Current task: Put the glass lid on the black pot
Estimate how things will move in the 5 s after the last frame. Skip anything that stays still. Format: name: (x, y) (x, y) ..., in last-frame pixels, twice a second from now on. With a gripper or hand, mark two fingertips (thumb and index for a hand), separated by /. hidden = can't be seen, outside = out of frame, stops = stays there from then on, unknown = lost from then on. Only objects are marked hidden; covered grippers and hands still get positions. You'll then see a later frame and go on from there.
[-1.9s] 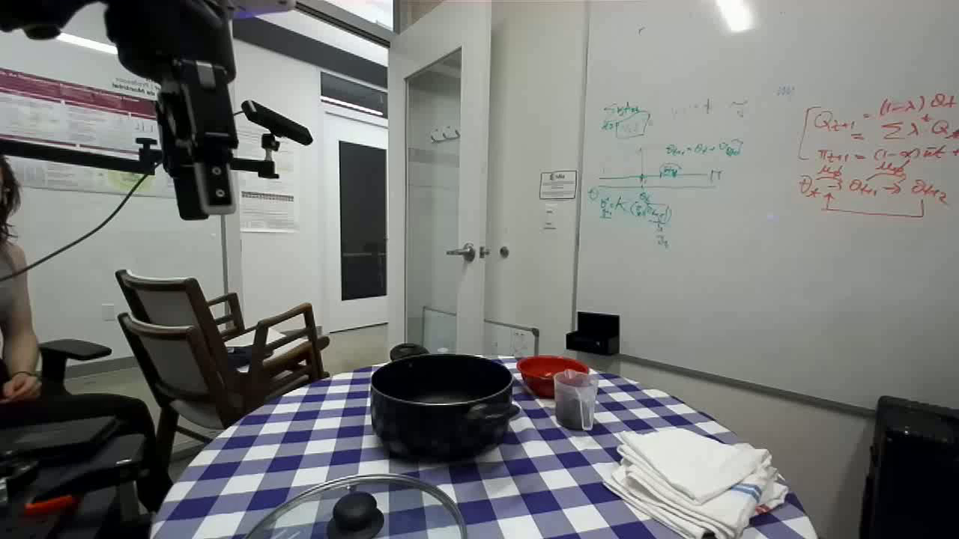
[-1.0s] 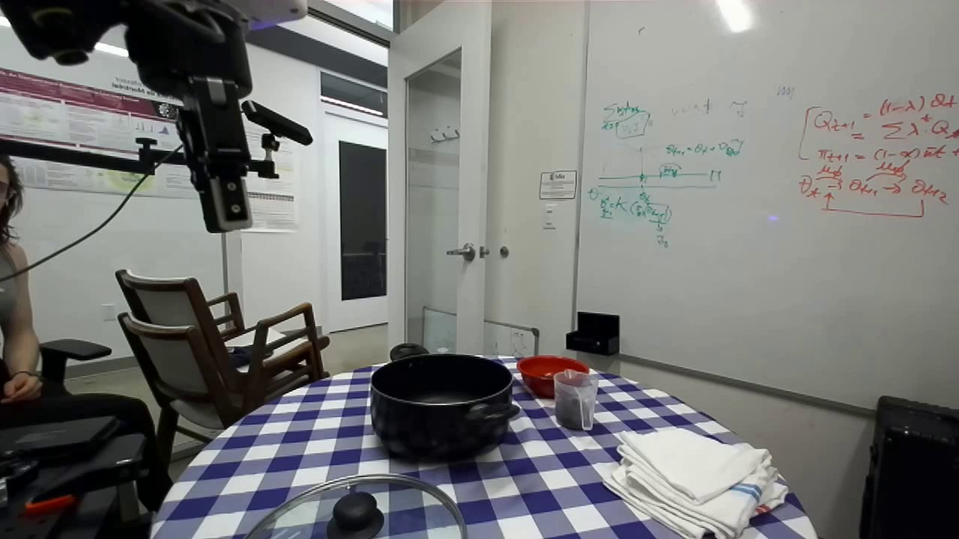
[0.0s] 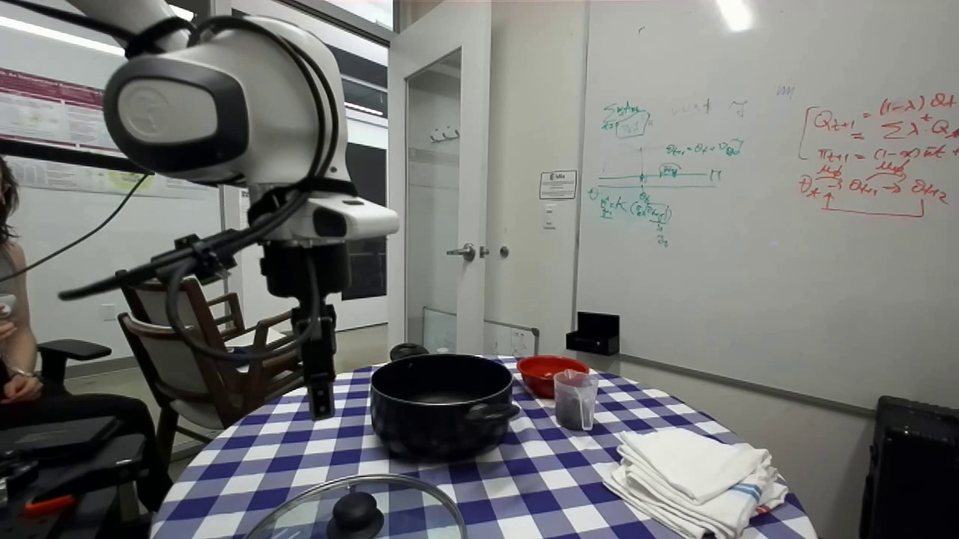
glass lid with black knob: (355, 532) (355, 532) (355, 532) (357, 535) (363, 524) (370, 505) (389, 433) (410, 348) (436, 319) (449, 337) (449, 350)
human hand on the right: (5, 308)/(15, 325) (2, 335)/(9, 354) outside outside outside (22, 210)/(39, 216) (58, 230)/(74, 234) (102, 256)/(117, 256) (125, 278)/(141, 276) (127, 290)/(144, 286) (125, 295)/(143, 292)
gripper: (324, 418)/(320, 382) (358, 469)/(346, 431) (363, 527)/(350, 480) outside/(353, 512) outside/(354, 513) (374, 515)/(367, 488) (423, 332)/(405, 333) (421, 277)/(400, 283) (449, 292)/(429, 296) (457, 318)/(436, 318) (458, 328)/(438, 327)

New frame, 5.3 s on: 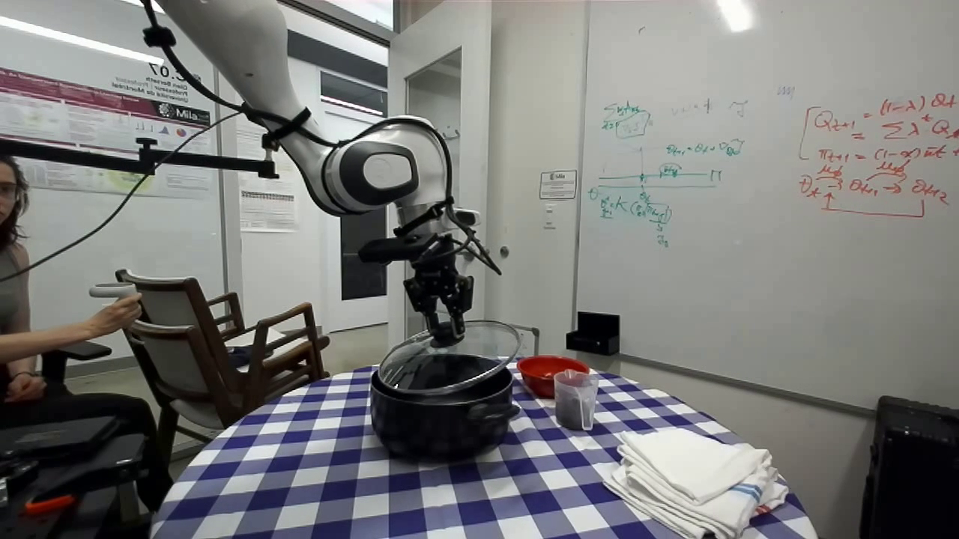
glass lid with black knob: (448, 356) (445, 358) (443, 360) (440, 362) (437, 361) (437, 364) (438, 367) stops
human hand on the right: (123, 298)/(141, 295) (123, 297)/(141, 294) (124, 297)/(141, 294) (124, 297)/(141, 294) (123, 298)/(139, 296) (127, 304)/(146, 304) (130, 310)/(151, 310) (129, 313)/(151, 313) stops
gripper: (458, 337)/(437, 335) (457, 343)/(435, 342) (458, 340)/(435, 340) (450, 340)/(427, 341) (448, 340)/(426, 341) (447, 342)/(424, 343) (449, 346)/(426, 346) (451, 349)/(427, 349) (452, 353)/(427, 352) stops

